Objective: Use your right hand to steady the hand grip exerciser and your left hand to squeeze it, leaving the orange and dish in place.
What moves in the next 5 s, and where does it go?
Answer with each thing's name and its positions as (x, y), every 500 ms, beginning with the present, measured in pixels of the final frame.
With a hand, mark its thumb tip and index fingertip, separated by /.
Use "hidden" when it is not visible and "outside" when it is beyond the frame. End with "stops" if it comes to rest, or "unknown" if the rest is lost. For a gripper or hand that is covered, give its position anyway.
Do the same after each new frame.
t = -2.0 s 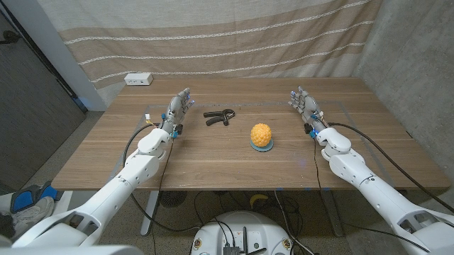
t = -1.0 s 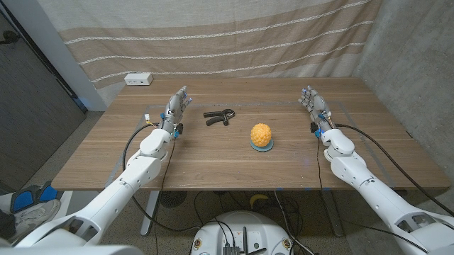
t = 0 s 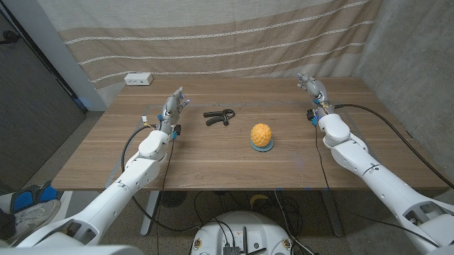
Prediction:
right robot hand: (302, 79)/(299, 74) (296, 74)/(292, 69) (291, 69)/(286, 65) (285, 68)/(279, 63) (278, 67)/(274, 63) (272, 68)/(269, 64) (265, 69)/(263, 67) (260, 72)/(260, 69) (255, 74)/(255, 71) (250, 76)/(250, 72) (246, 77)/(245, 74)

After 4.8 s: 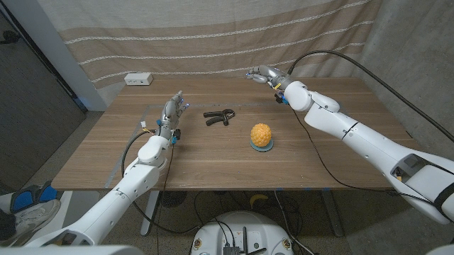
right robot hand: (248, 76)/(247, 73) (244, 78)/(243, 75) (240, 81)/(239, 76) (237, 84)/(235, 78) (234, 87)/(233, 81) (233, 90)/(232, 84) (232, 92)/(231, 86) (231, 95)/(231, 89) (231, 98)/(230, 92) (230, 101)/(230, 95) (230, 104)/(229, 98)

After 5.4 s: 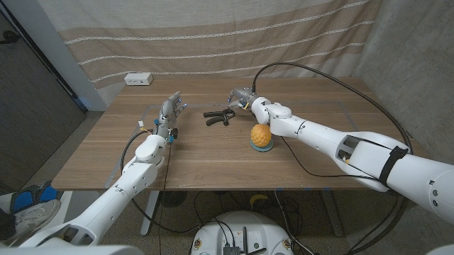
black hand grip exerciser: (220, 117) (220, 117) (220, 117) (220, 117) (220, 116) (221, 116) (221, 116) (220, 112) (219, 105) (218, 99) (218, 96)
right robot hand: (229, 106)/(228, 101) (229, 109)/(228, 104) (228, 111)/(228, 106) (228, 112)/(229, 108) (228, 112)/(229, 108) (229, 112)/(230, 108) (230, 111)/(231, 107) (228, 106)/(229, 102) (227, 98)/(228, 94) (227, 92)/(228, 88) (227, 88)/(228, 84)

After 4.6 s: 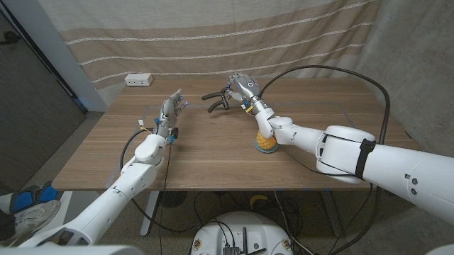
black hand grip exerciser: (218, 98) (218, 95) (218, 93) (218, 93) (218, 92) (219, 87) (218, 83) (217, 80) (215, 80) (212, 80) (209, 79)
left robot hand: (182, 96)/(181, 89) (185, 93)/(181, 88) (189, 91)/(181, 86) (192, 90)/(181, 83) (195, 88)/(182, 78) (197, 87)/(183, 76) (199, 86)/(184, 73) (201, 85)/(184, 69) (203, 84)/(186, 65) (206, 85)/(188, 63) (209, 87)/(191, 64)
right robot hand: (227, 91)/(228, 87) (227, 87)/(228, 84) (227, 84)/(228, 81) (227, 85)/(228, 81) (227, 83)/(228, 80) (227, 79)/(228, 75) (226, 75)/(227, 71) (225, 72)/(225, 68) (223, 72)/(222, 68) (220, 72)/(219, 67) (216, 71)/(215, 66)

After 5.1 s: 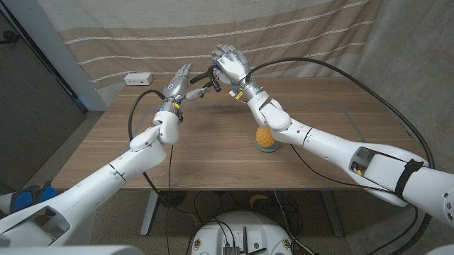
left robot hand: (209, 88)/(192, 64) (207, 90)/(193, 66) (204, 92)/(195, 68) (204, 91)/(199, 72) stops
right robot hand: (216, 71)/(214, 66) (212, 70)/(210, 65) (208, 70)/(206, 65) (207, 69)/(206, 64) (207, 68)/(206, 63) (208, 68)/(206, 62) (209, 66)/(206, 57) (212, 67)/(209, 57) (217, 61)/(215, 54) (219, 56)/(218, 50) (220, 53)/(221, 46)

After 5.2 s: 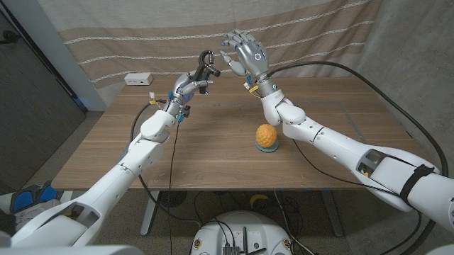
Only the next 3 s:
black hand grip exerciser: (204, 70) (199, 69) (197, 69) (198, 69) (196, 70) stops
left robot hand: (212, 82)/(196, 74) (208, 80)/(192, 74) (204, 81)/(191, 75) (204, 81)/(194, 76) (202, 81)/(193, 76) stops
right robot hand: (221, 52)/(222, 45) (233, 38)/(237, 35) (253, 34)/(251, 30) (261, 37)/(256, 35) (267, 43)/(263, 40) (273, 50)/(270, 44) (277, 55)/(275, 47)

